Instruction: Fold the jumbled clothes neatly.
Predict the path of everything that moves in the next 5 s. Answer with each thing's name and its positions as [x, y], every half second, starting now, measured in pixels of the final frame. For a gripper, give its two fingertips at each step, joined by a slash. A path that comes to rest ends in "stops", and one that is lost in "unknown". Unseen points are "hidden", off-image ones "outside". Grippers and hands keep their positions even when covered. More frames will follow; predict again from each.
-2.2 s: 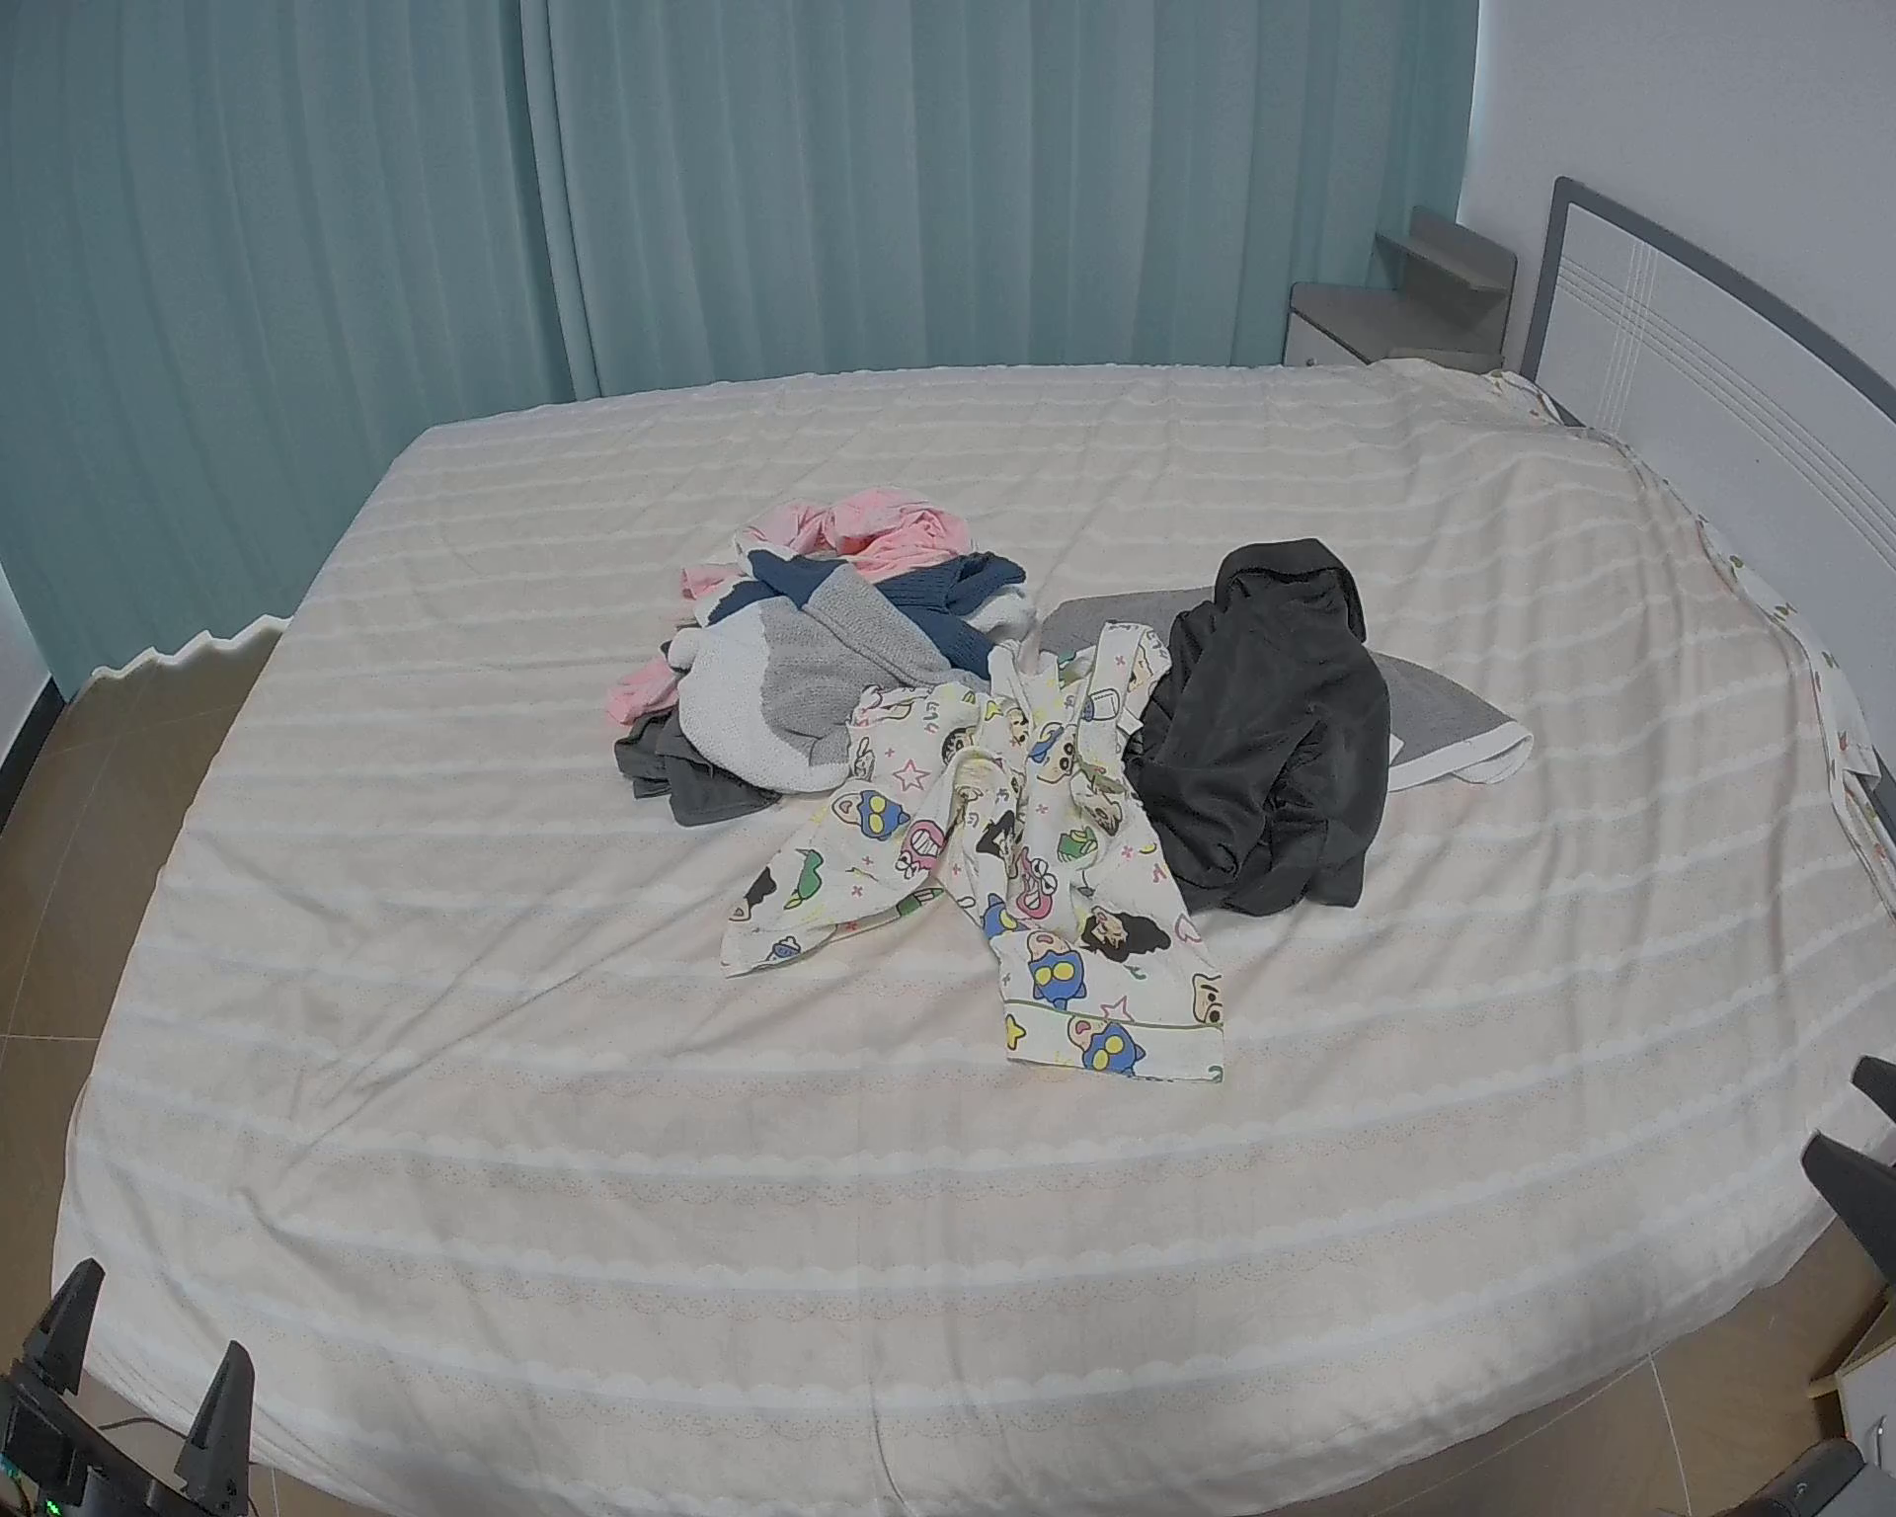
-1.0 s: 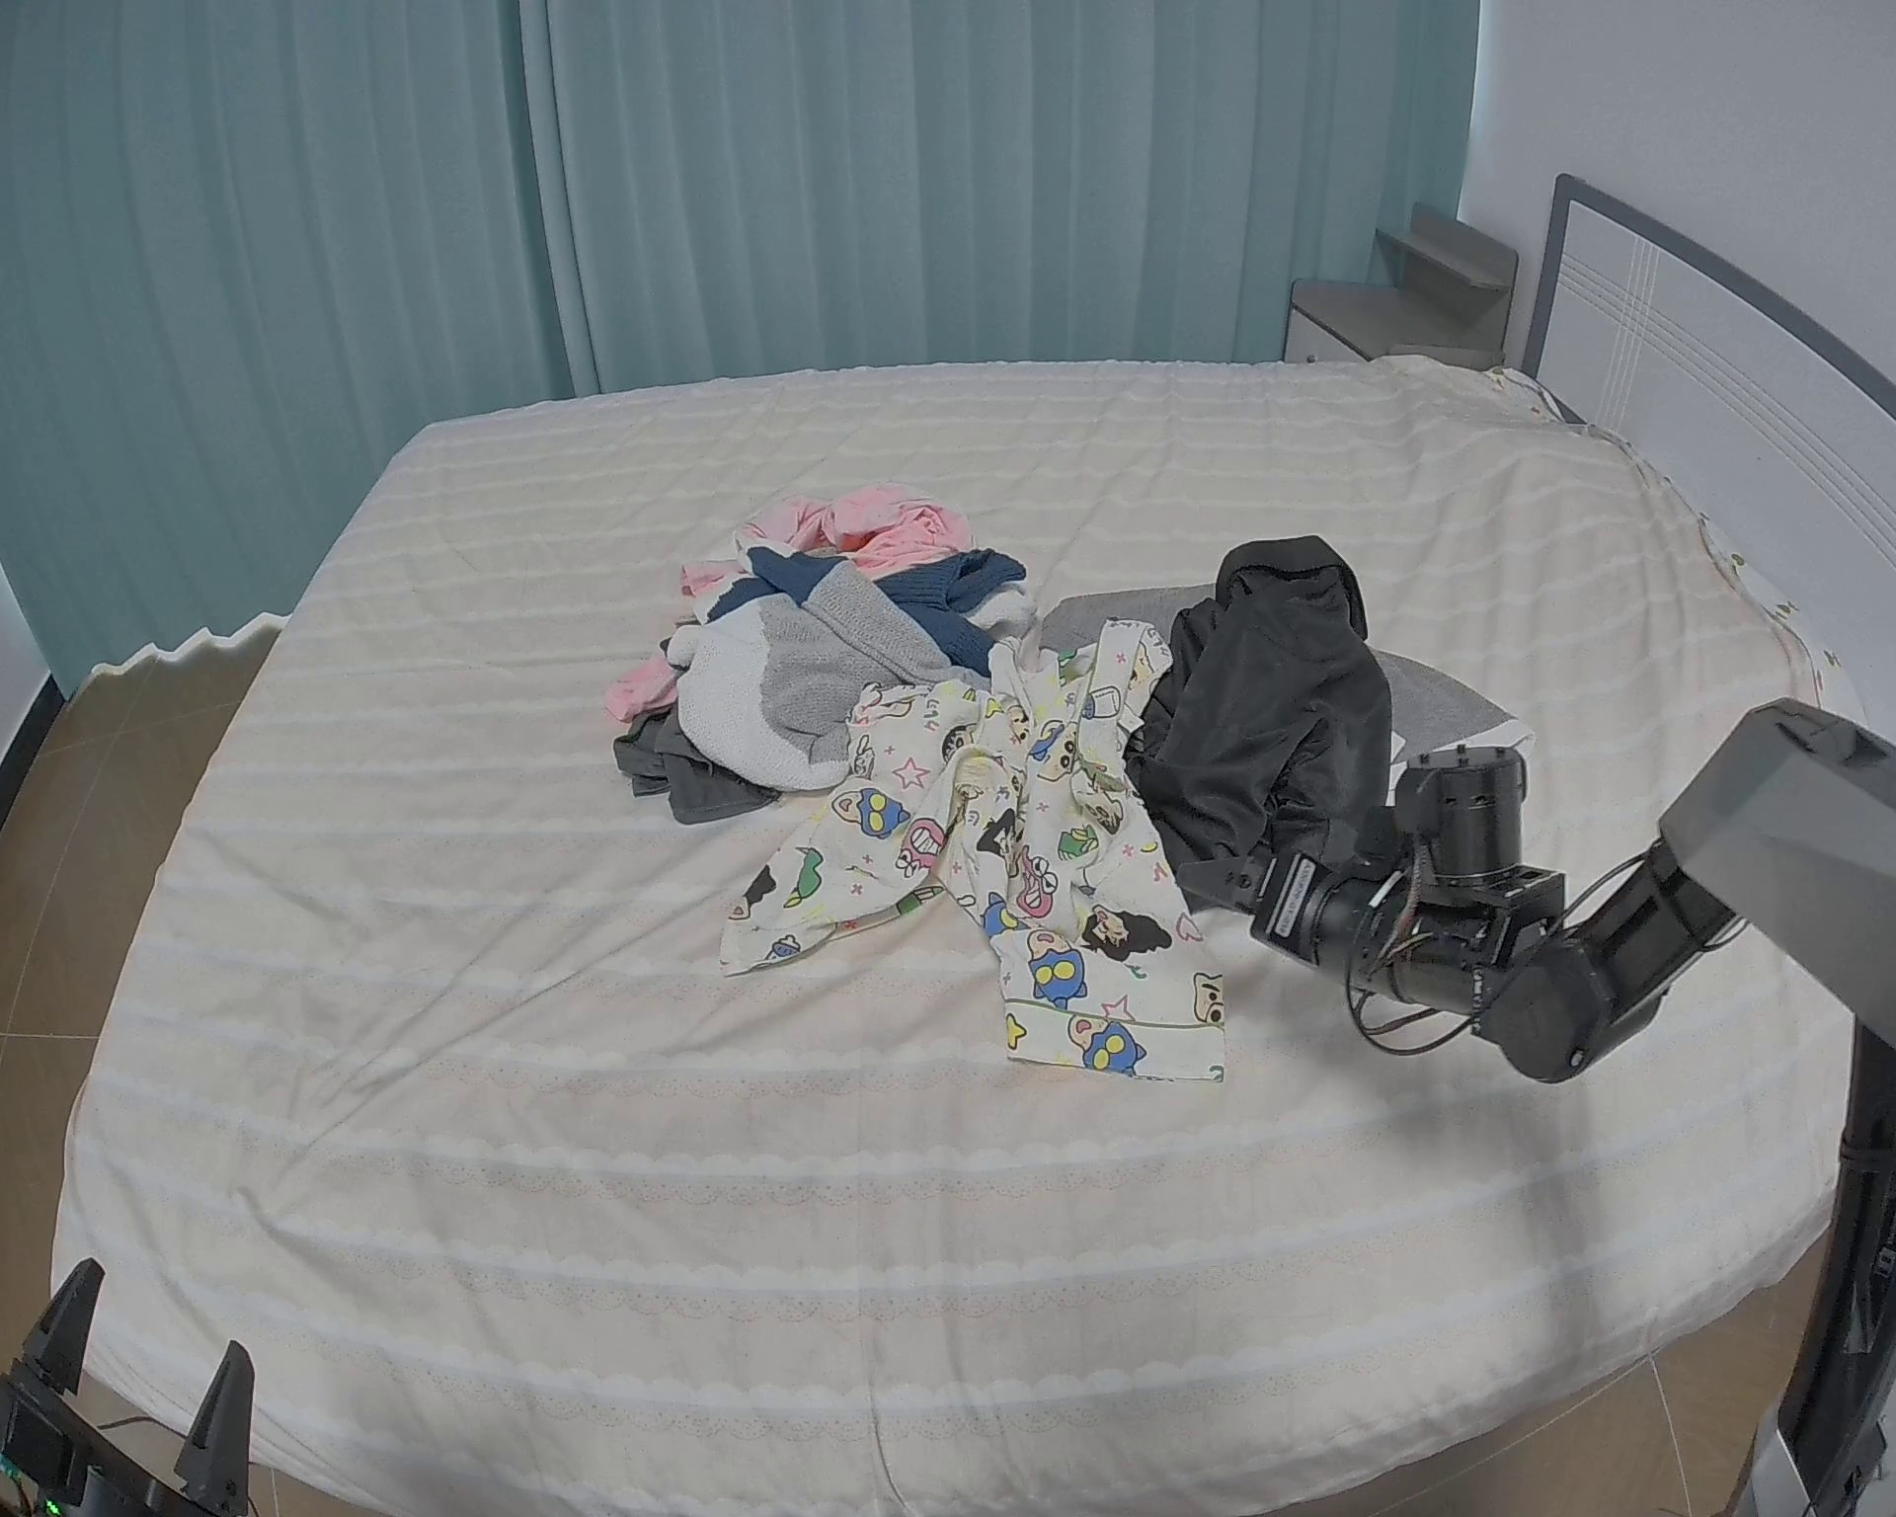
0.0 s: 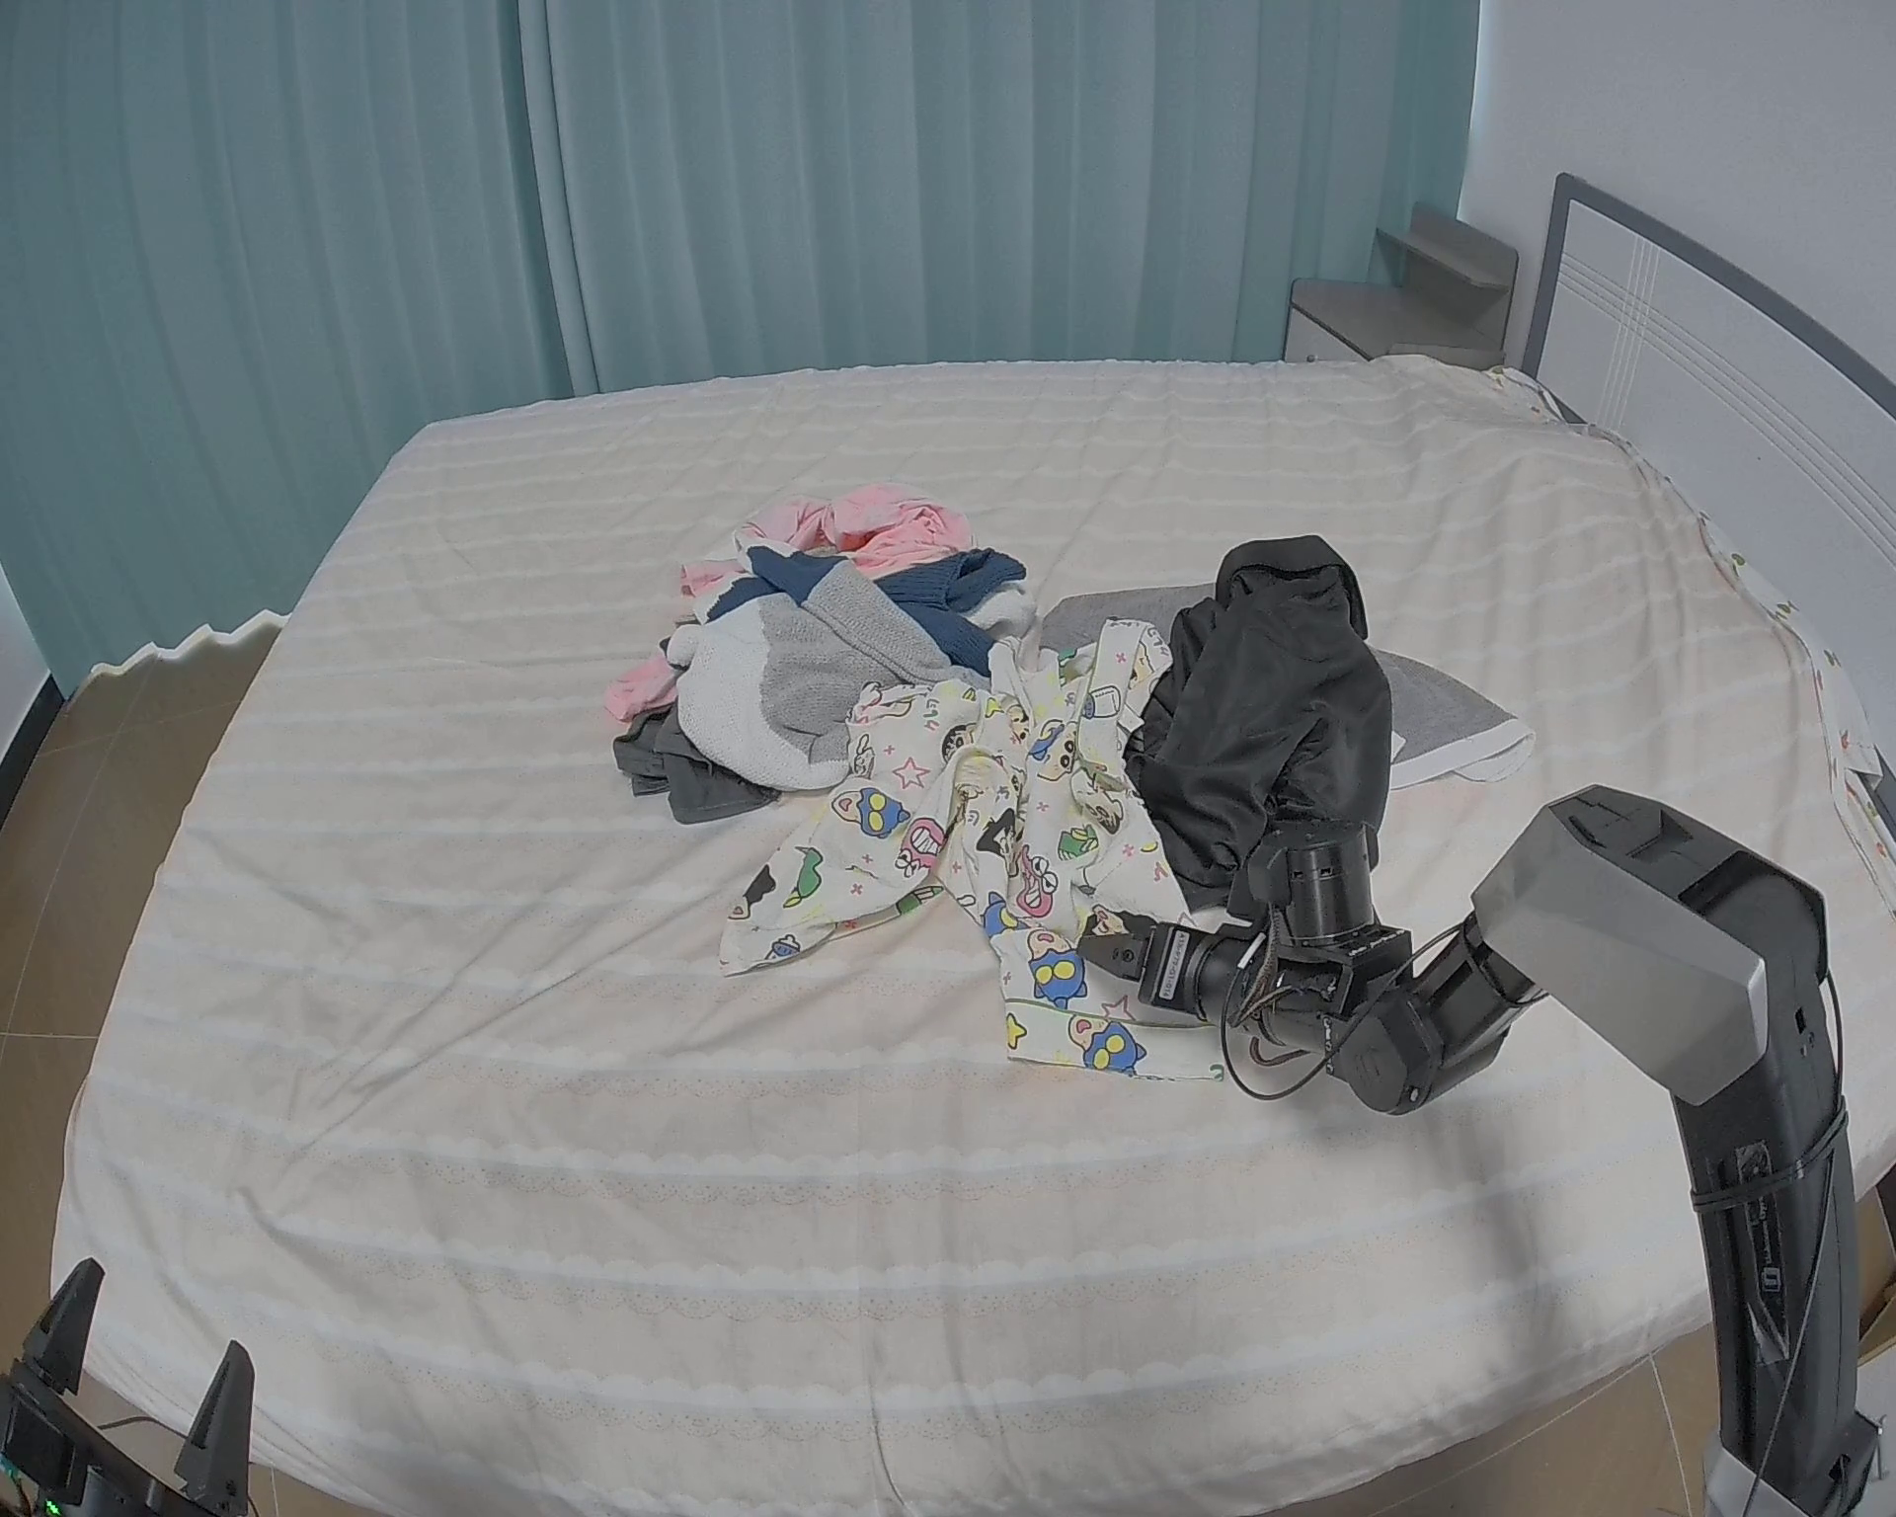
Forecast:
cartoon-print pajama shirt: [1007, 844] [1009, 844] [1026, 842] [1100, 862] [1250, 942] [1314, 965] [1297, 909] [1308, 893] [1320, 877] [1340, 871] [1349, 875]
black garment: [1265, 735] [1265, 735] [1266, 734] [1257, 733] [1211, 738] stops
robot's left gripper: [95, 1275]/[230, 1355] [95, 1275]/[230, 1355] [95, 1275]/[230, 1355] [94, 1270]/[237, 1361] [6, 1159]/[114, 1301] [335, 1231]/[413, 1461] [693, 1211]/[788, 1387] [880, 1247]/[1003, 1380] [883, 1198]/[1028, 1308] [793, 1139]/[941, 1234] [827, 1189]/[976, 1289]
robot's right gripper: [1083, 930]/[1185, 957] [1142, 957]/[1147, 958] [1185, 926]/[1189, 927] [1276, 801]/[1281, 802] [1449, 607]/[1450, 609] [1482, 489]/[1481, 493] [1468, 399]/[1464, 404] [1441, 307]/[1436, 314] [1461, 288]/[1456, 295] [1508, 277]/[1501, 284] [1521, 291]/[1514, 297]

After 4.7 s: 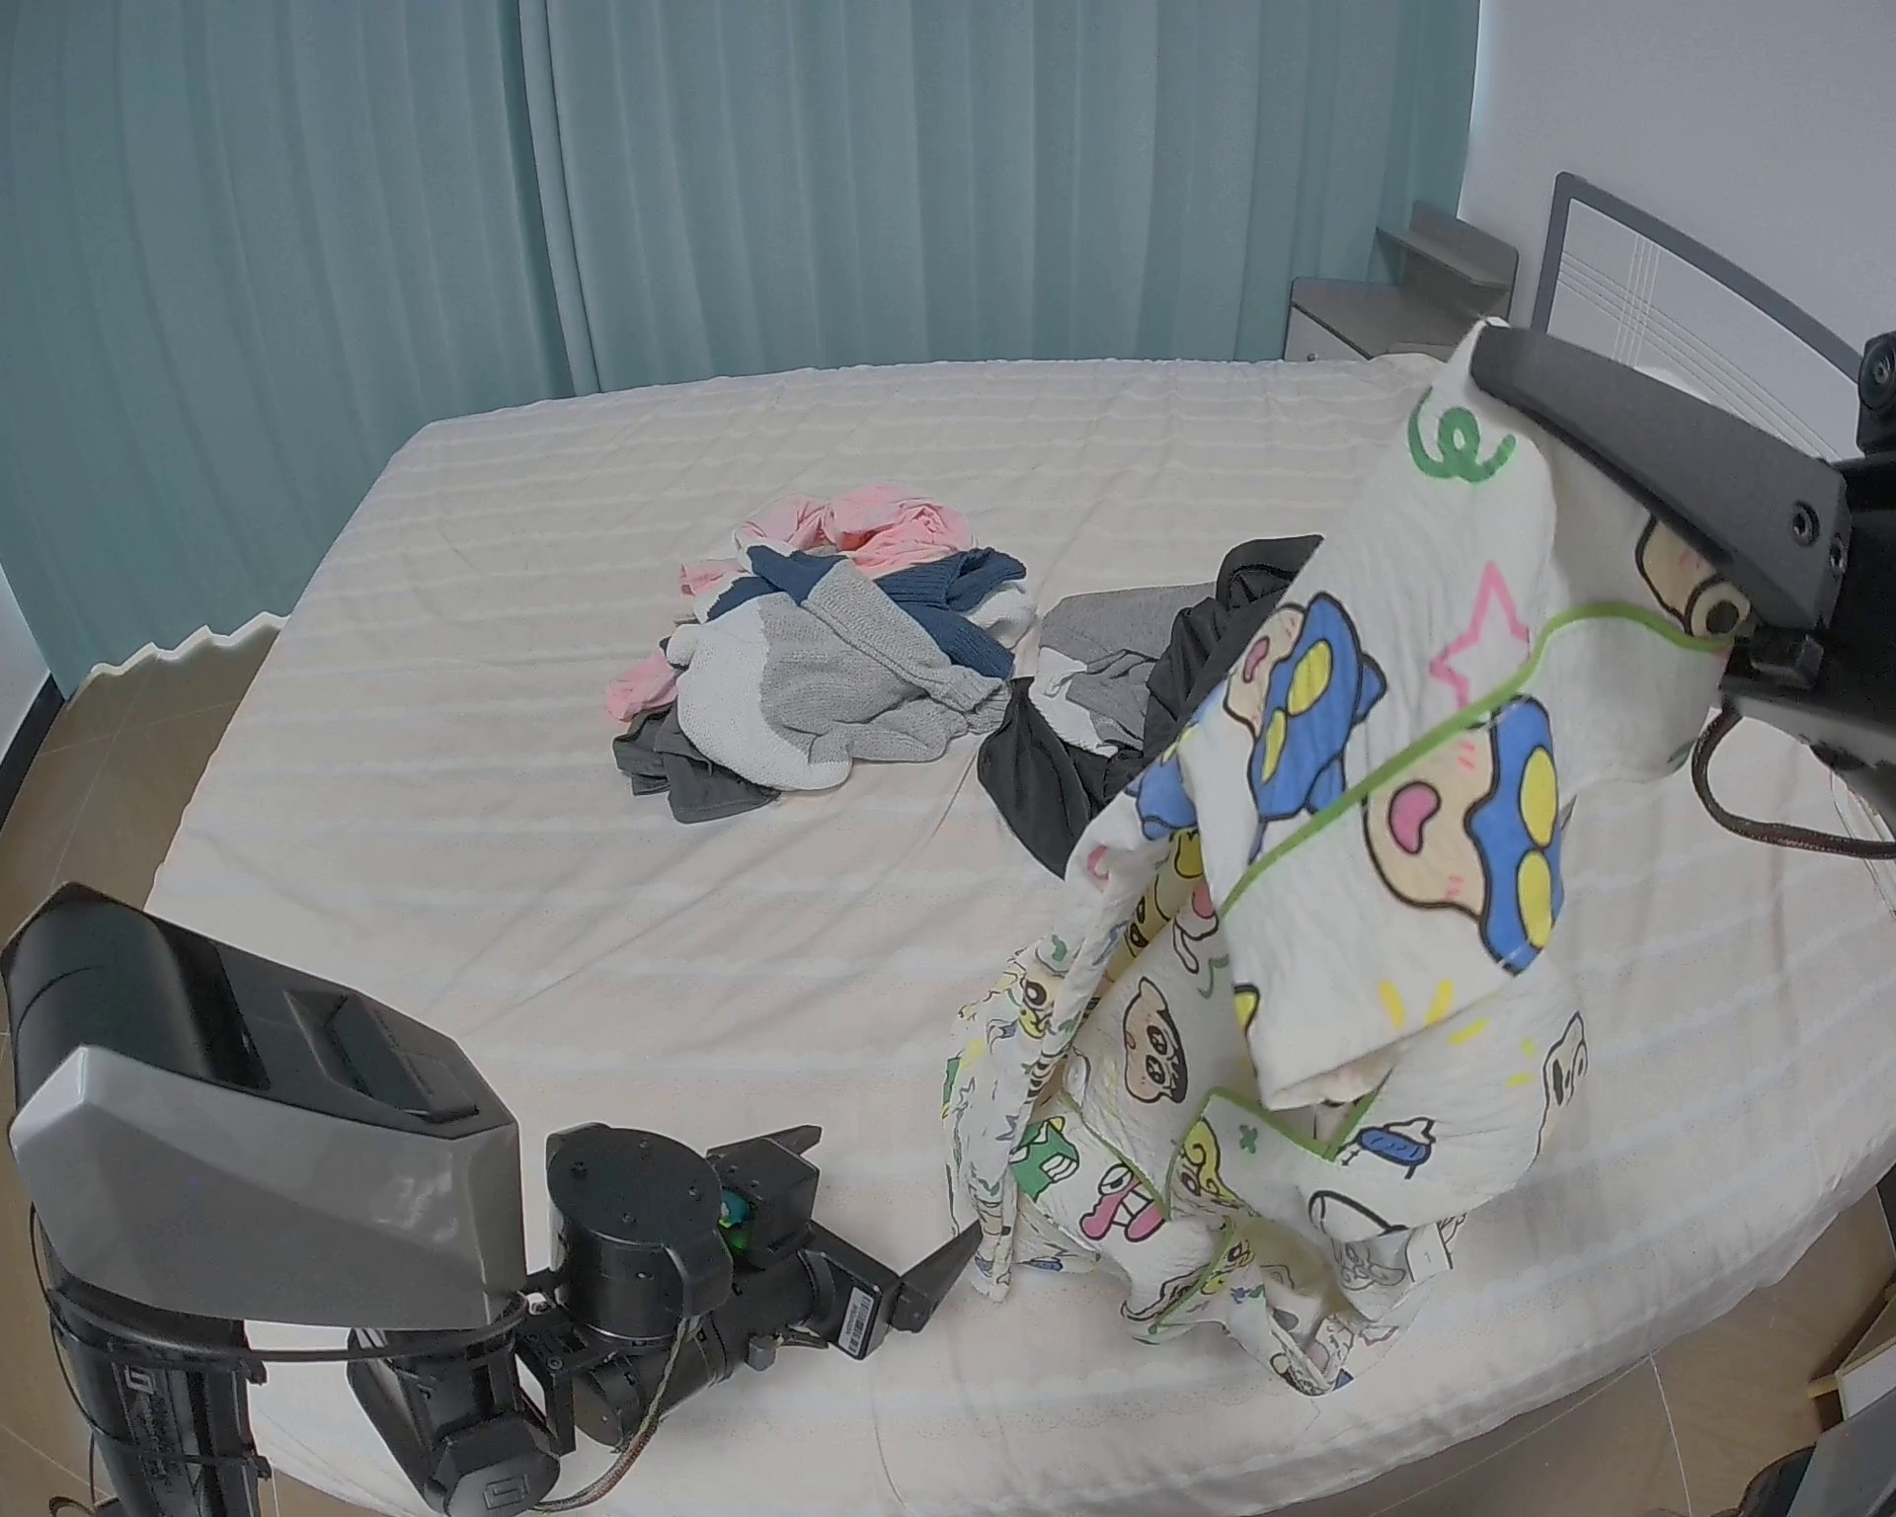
cartoon-print pajama shirt: [1351, 871] [1348, 877] [1350, 875] [1353, 875] [1358, 876] [1363, 877] [1332, 946] [1270, 961] [1147, 870] [1049, 767] [1017, 770]
robot's left gripper: [812, 1131]/[965, 1219] [837, 1188]/[988, 1292] [854, 1109]/[1021, 1189] [829, 1071]/[1002, 1139] [796, 1041]/[968, 1099] [881, 1073]/[1047, 1134] [944, 1132]/[952, 1135] [772, 1030]/[781, 1032] [495, 775]/[505, 775] [226, 472]/[234, 469] [144, 487]/[151, 483]
robot's right gripper: [1519, 285]/[1512, 293] [1520, 293]/[1514, 300] [1521, 292]/[1515, 299] [1535, 284]/[1529, 291] [1548, 277]/[1541, 284] [1530, 288]/[1524, 295] [1524, 437]/[1521, 441] [1617, 501]/[1616, 504] [1720, 467]/[1719, 470] [1847, 398]/[1844, 401] [1867, 402]/[1862, 405]

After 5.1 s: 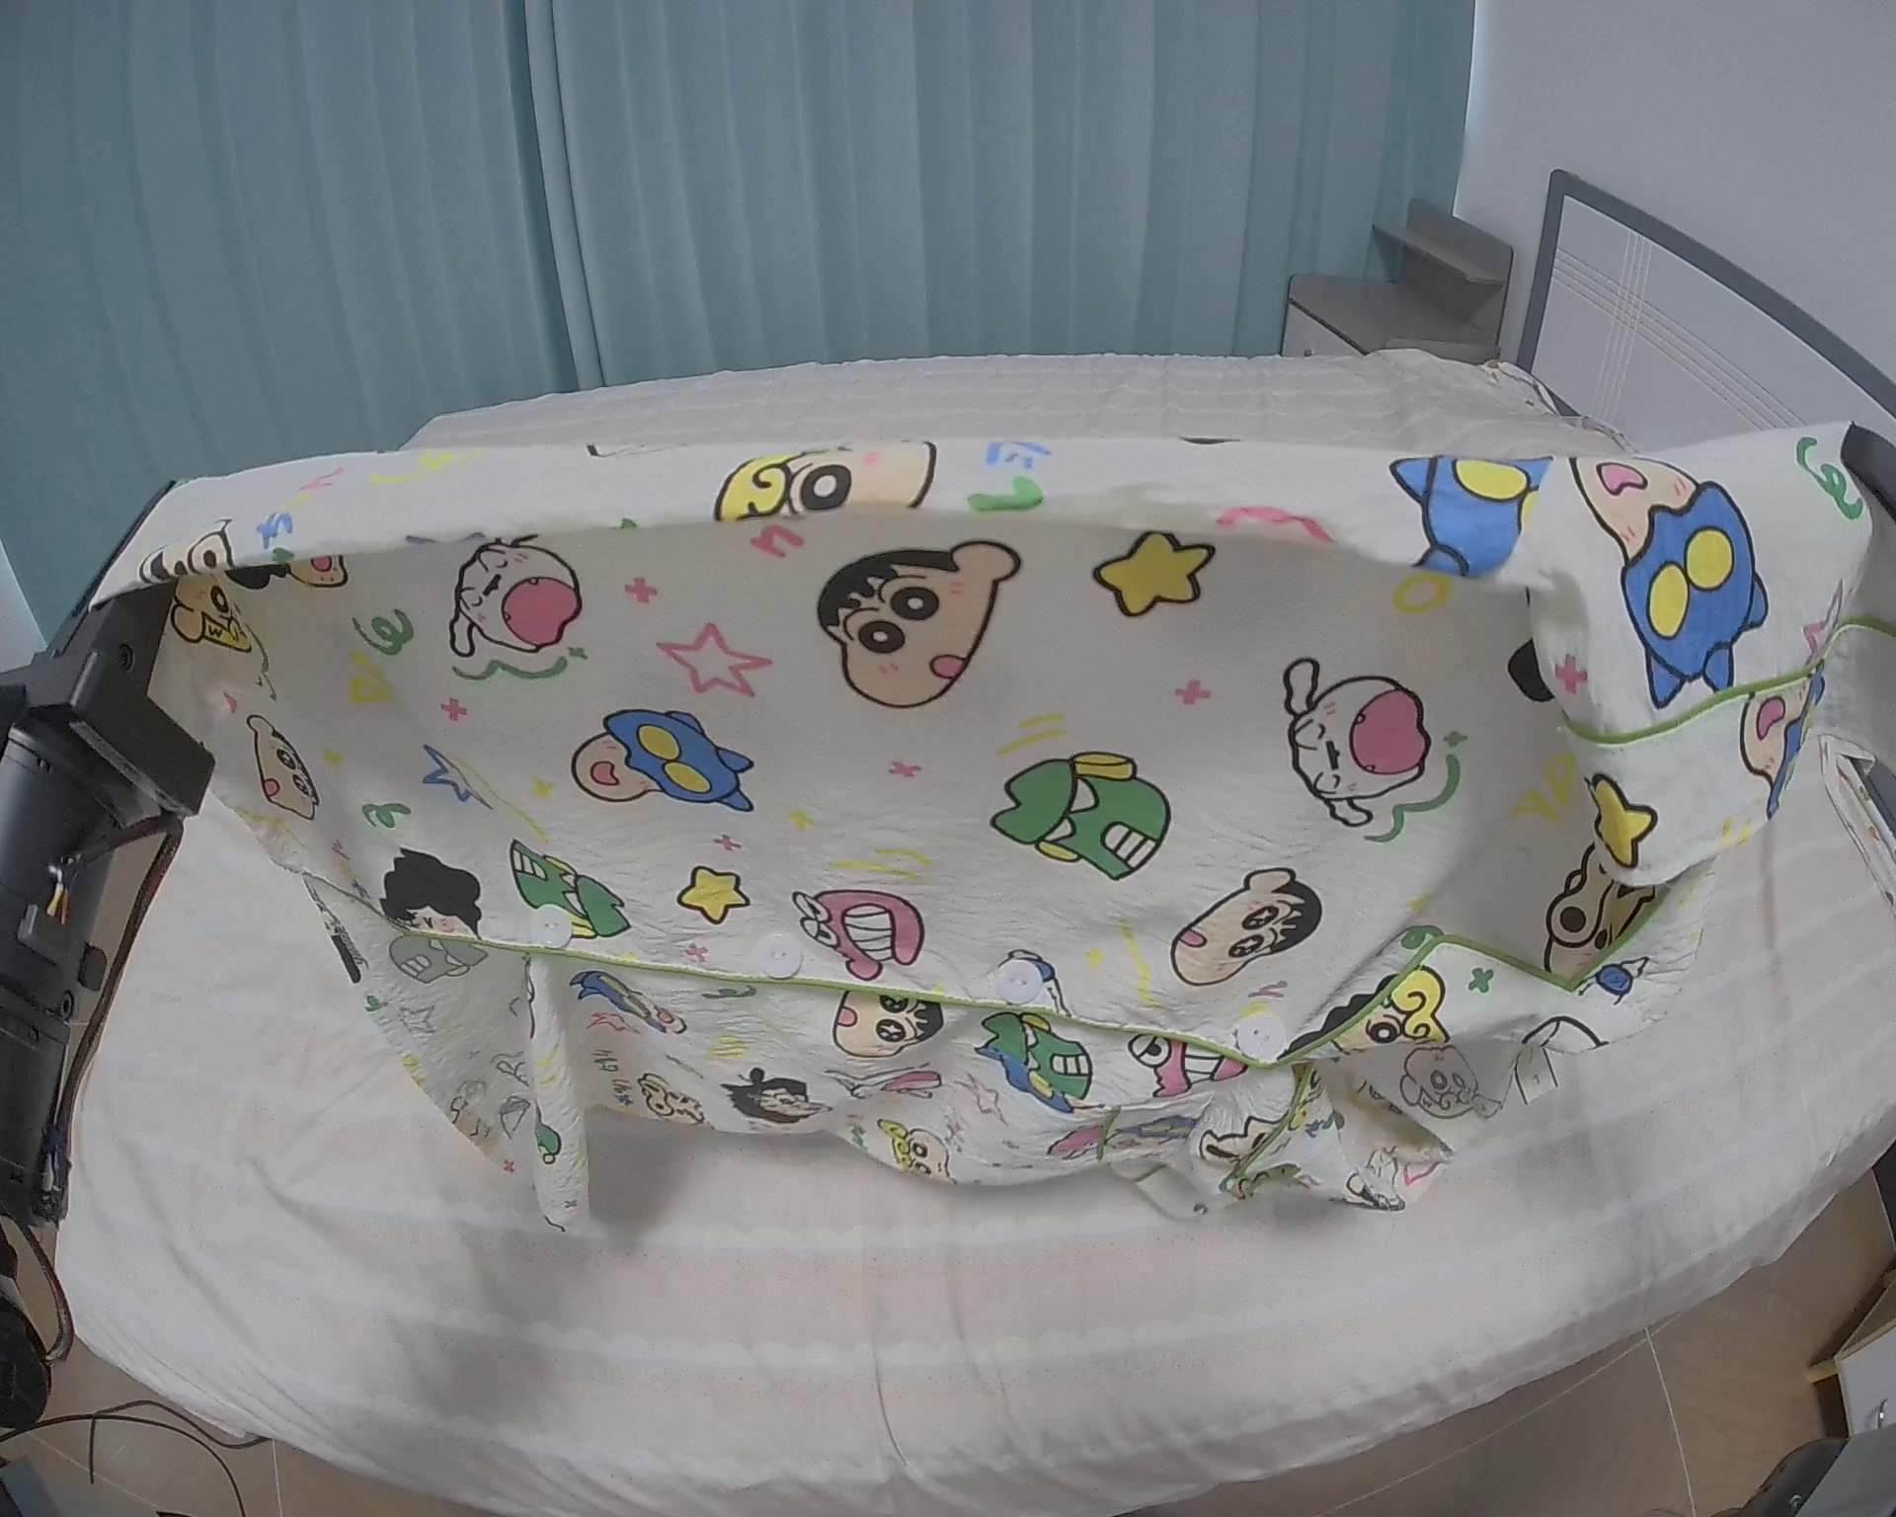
cartoon-print pajama shirt: [1013, 776] [991, 820] [980, 844] [972, 852] [963, 859] [958, 848] [955, 824] [960, 882] [960, 1044] [948, 1122] [948, 1127]
black garment: [1200, 723] hidden hidden hidden [1422, 705] [1433, 696] [1451, 681] [1448, 649] [1446, 637] [1451, 642] [1464, 653]
robot's left gripper: [150, 506]/[157, 503] [126, 513]/[134, 510] [122, 520]/[129, 517] [120, 556]/[127, 553] [116, 573]/[123, 570] [98, 589]/[105, 586] [81, 591]/[87, 588] [37, 587]/[43, 583] [135, 842]/[143, 844] [186, 936]/[193, 938] [284, 880]/[292, 881]
robot's right gripper: [1864, 409]/[1860, 412] [1842, 461]/[1839, 464] [1836, 474]/[1832, 477] [1791, 480]/[1787, 483] [1767, 484]/[1764, 487] [1755, 491]/[1752, 495] [1773, 491]/[1770, 494] [1865, 482]/[1860, 485] [1800, 609]/[1796, 611] [1592, 784]/[1592, 785] [1527, 714]/[1528, 715]

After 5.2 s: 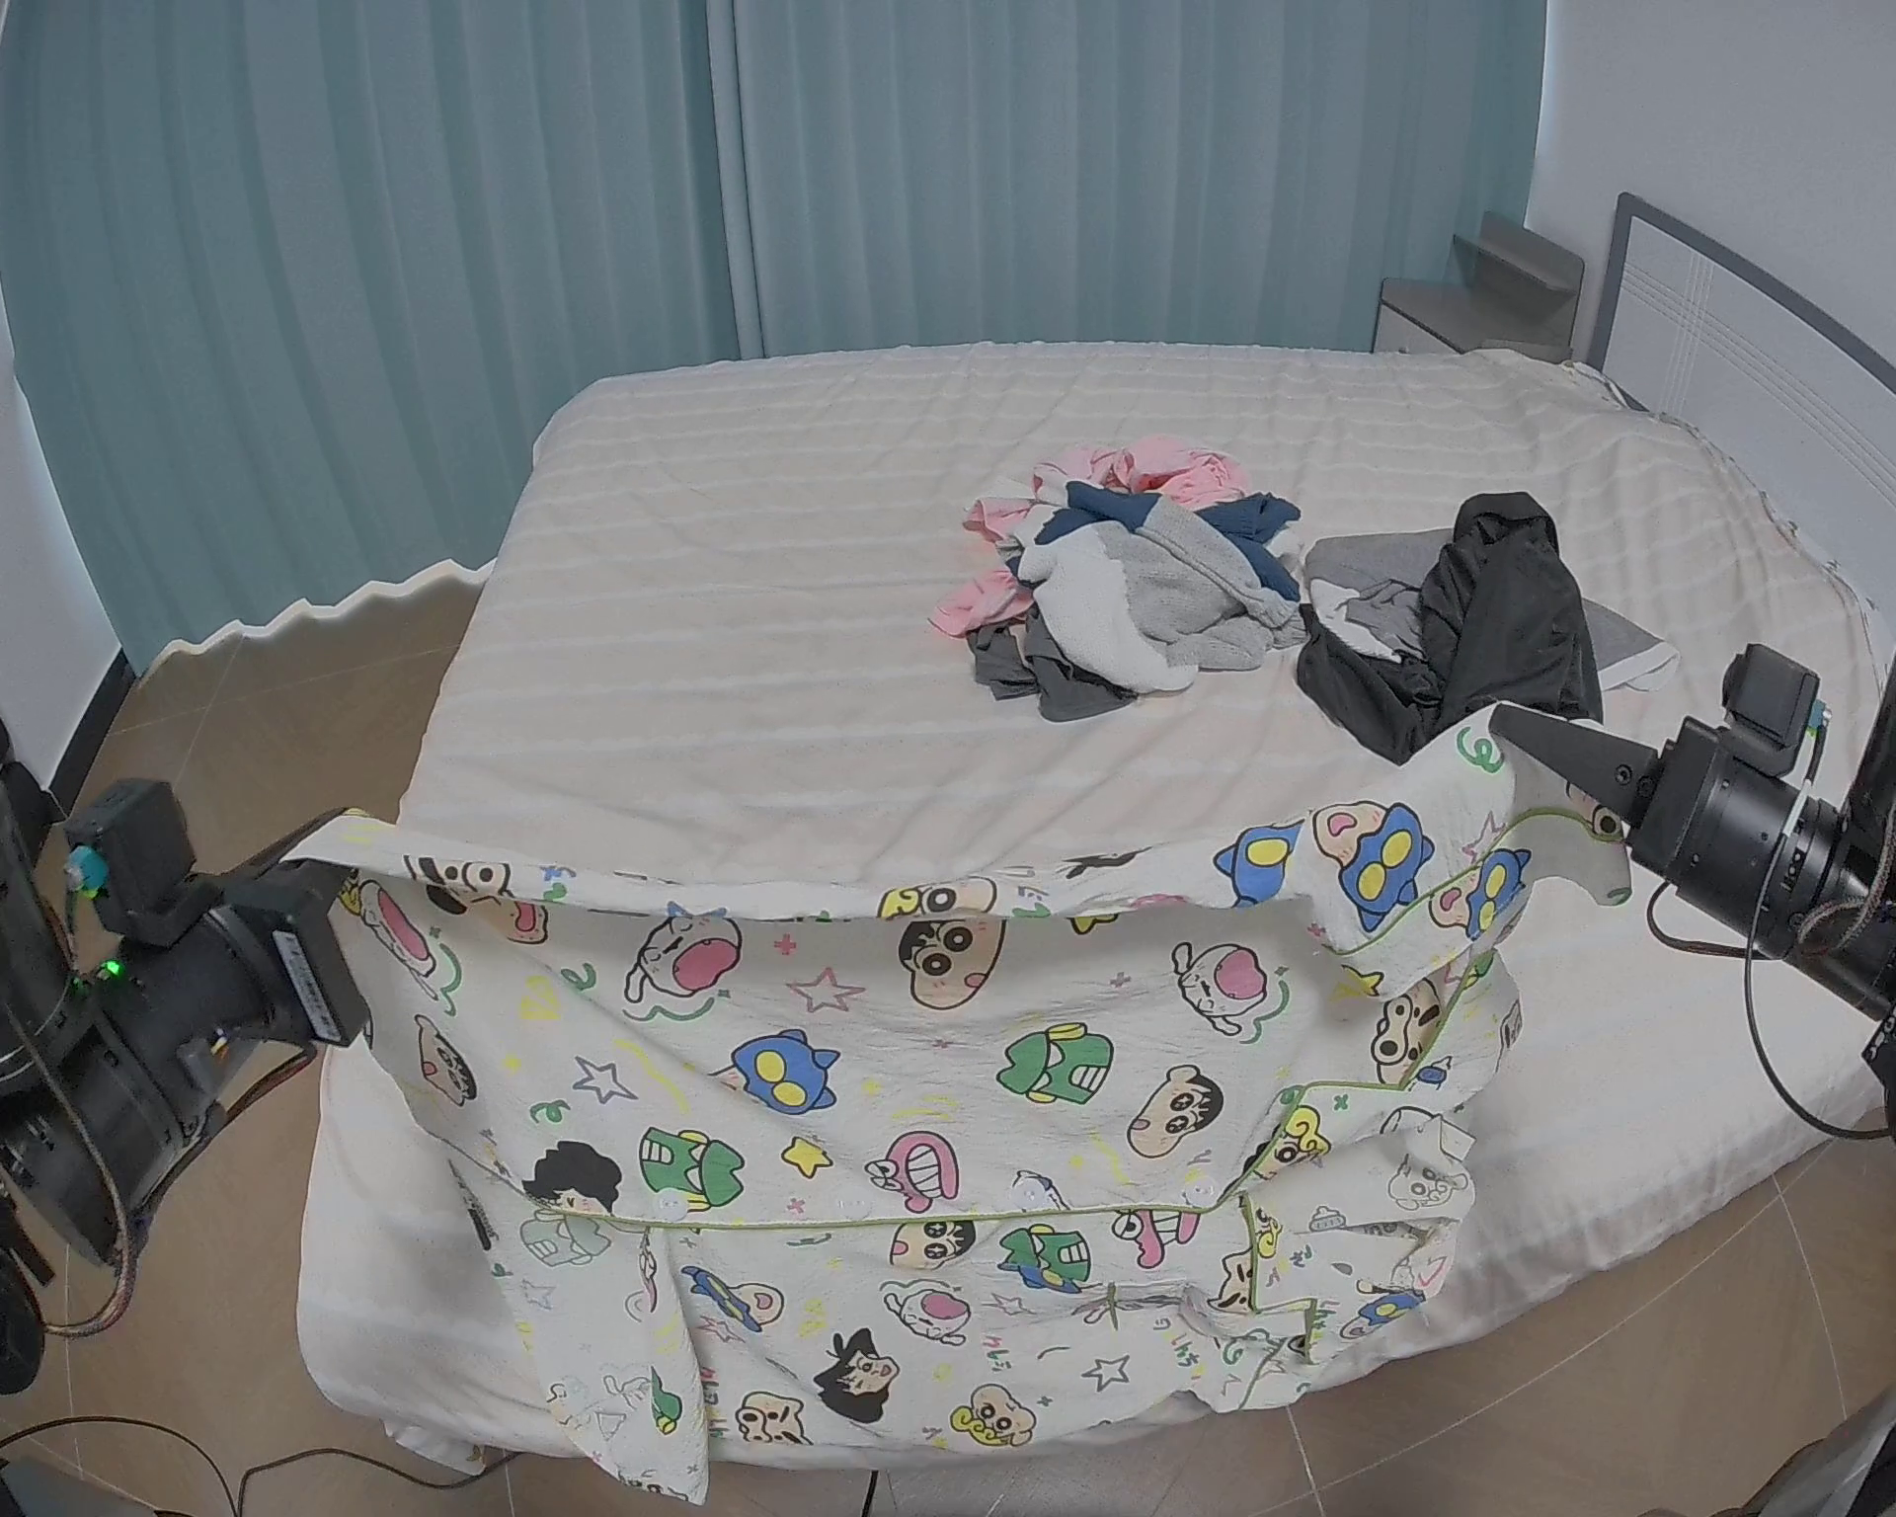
cartoon-print pajama shirt: [948, 1129] [957, 1173] [960, 1186] stops
black garment: [1469, 658] [1514, 723] [1541, 772] stops
robot's left gripper: [329, 825]/[337, 825] [445, 813]/[453, 813] [518, 825]/[527, 824] [561, 828]/[568, 826] [577, 816]/[583, 813] [482, 826]/[585, 759] [447, 896]/[548, 830] [464, 992]/[545, 903] [441, 1083]/[500, 981] [449, 1104]/[505, 1003] [461, 1134]/[518, 1038]
robot's right gripper: [1502, 697]/[1504, 699] [1437, 687]/[1439, 689] [1378, 722]/[1381, 724] [1327, 746]/[1330, 747] [1276, 752]/[1282, 755] [1276, 718]/[1333, 784] [1325, 663]/[1353, 777] [1373, 649]/[1399, 768] [1329, 706]/[1364, 830] [1168, 829]/[1229, 946] [1185, 903]/[1253, 1010]

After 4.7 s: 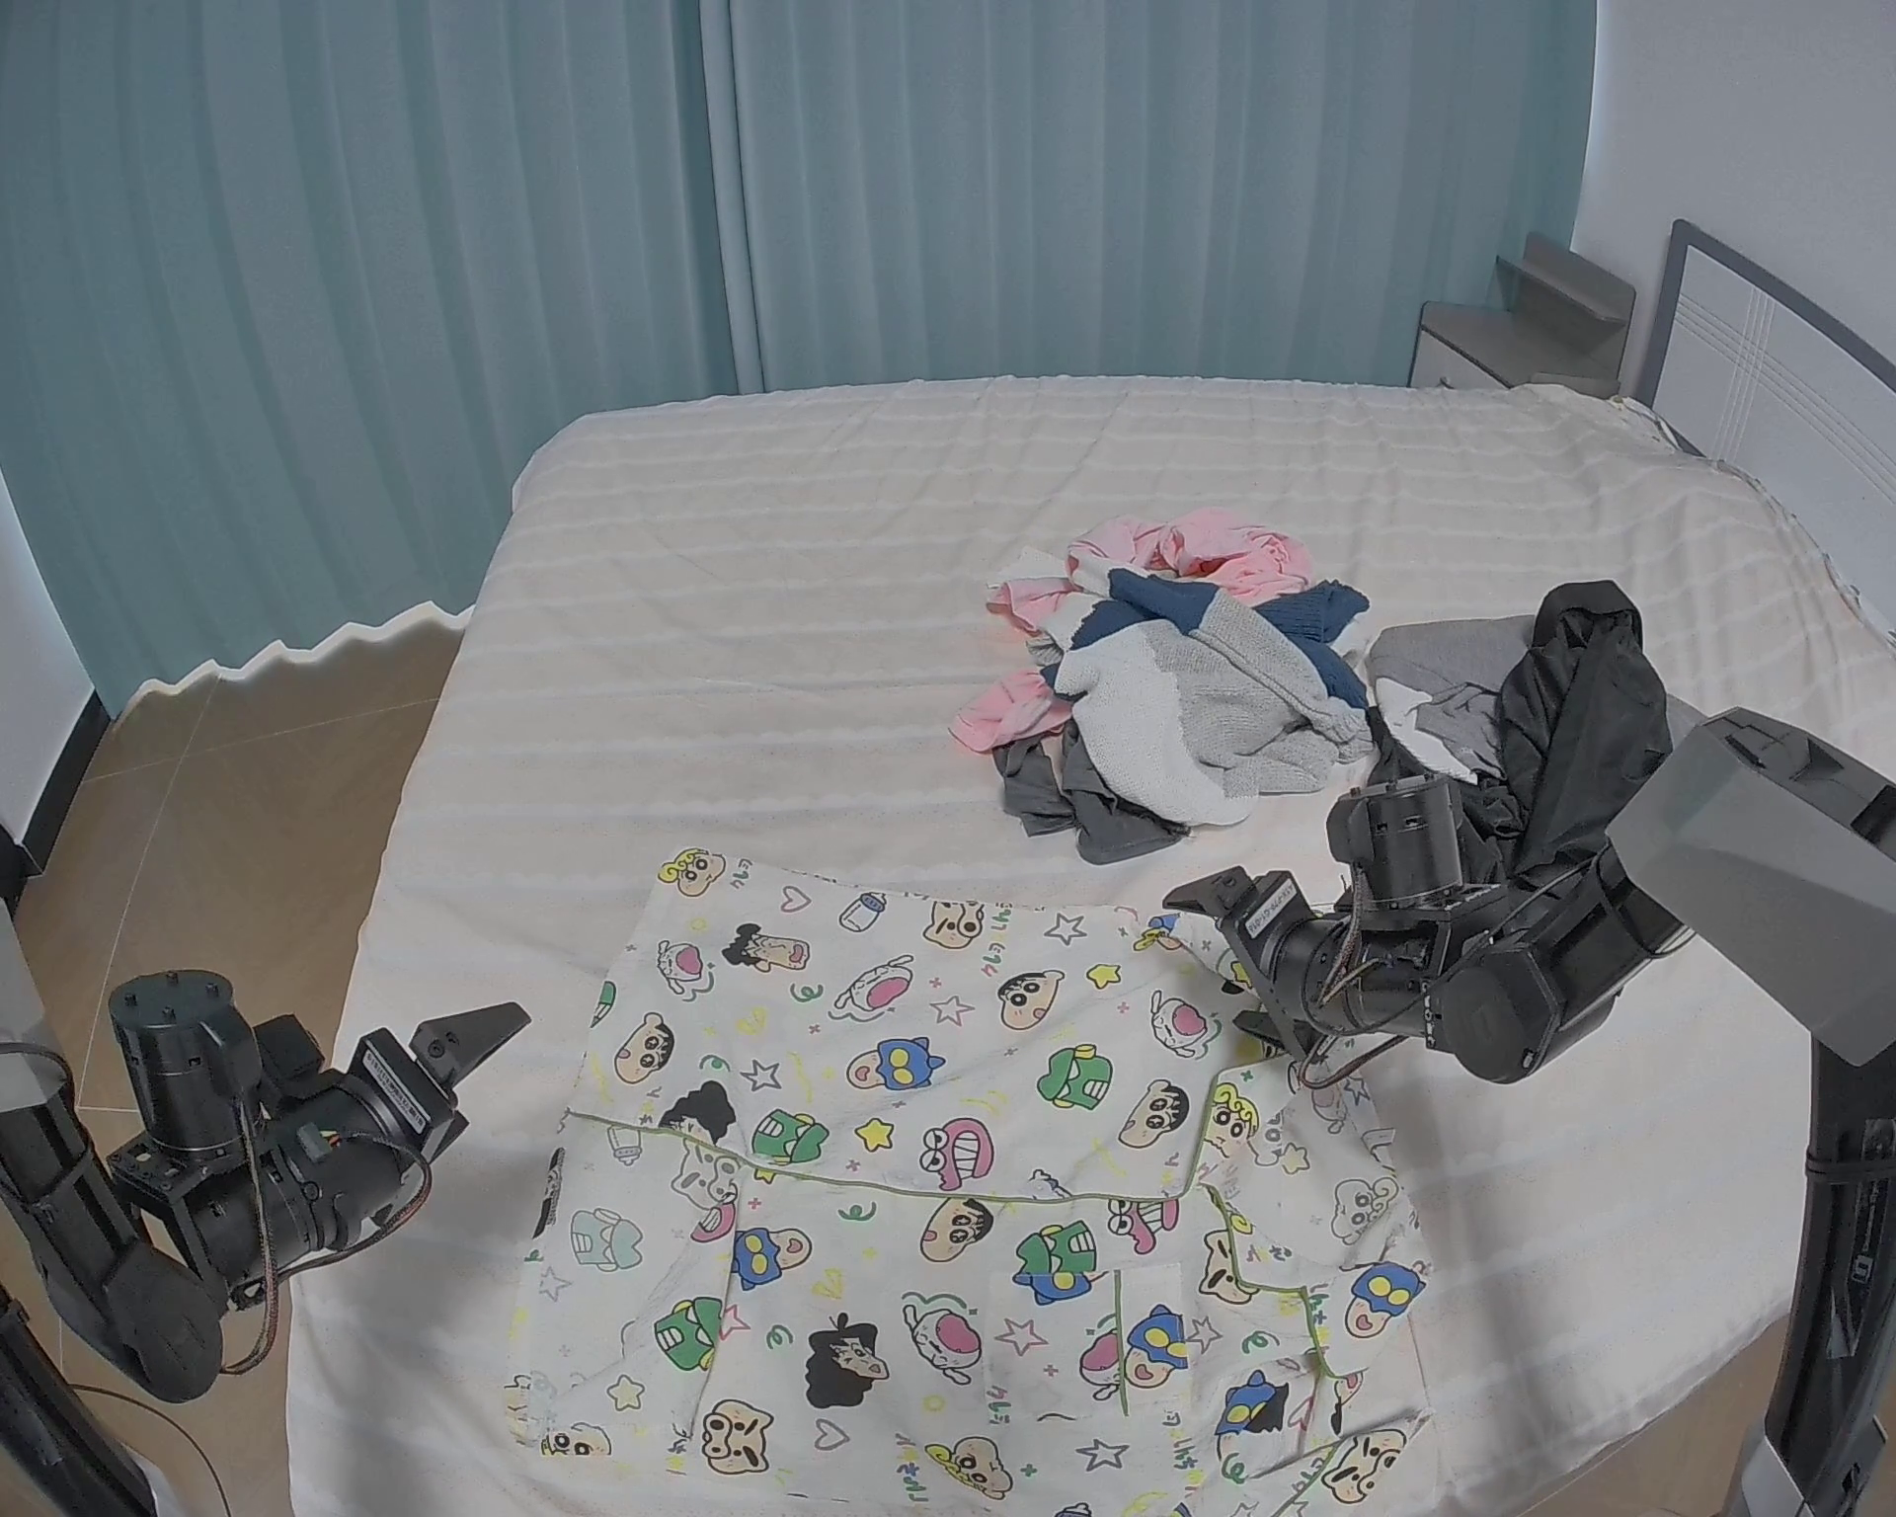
cartoon-print pajama shirt: [966, 1188] [969, 1185] [972, 1173] [975, 1167] [975, 1167] [975, 1159] [976, 1119] [978, 1078] [978, 1064] stops
black garment: [1544, 776] [1544, 776] [1544, 776] [1544, 776] [1544, 776] [1541, 771] [1527, 747] [1514, 723] stops
robot's left gripper: [455, 1114]/[511, 1015] [463, 1140]/[521, 1044] [457, 1138]/[514, 1041] [454, 1126]/[509, 1029] [474, 1158]/[532, 1070] [544, 1234]/[639, 1169] [594, 1277]/[707, 1226] [609, 1277]/[717, 1219] [656, 1277]/[756, 1205] [661, 1249]/[756, 1173] [671, 1221]/[726, 1173]
robot's right gripper: [1170, 887]/[1236, 999] [1206, 882]/[1272, 987] [1191, 752]/[1246, 859] [1211, 661]/[1259, 770] [1259, 787]/[1328, 890] [1369, 912]/[1447, 1001] [1394, 976]/[1474, 1057] [1394, 1004]/[1475, 1081] [1387, 1013]/[1469, 1090] [1384, 1009]/[1466, 1086] [1390, 977]/[1467, 1056]

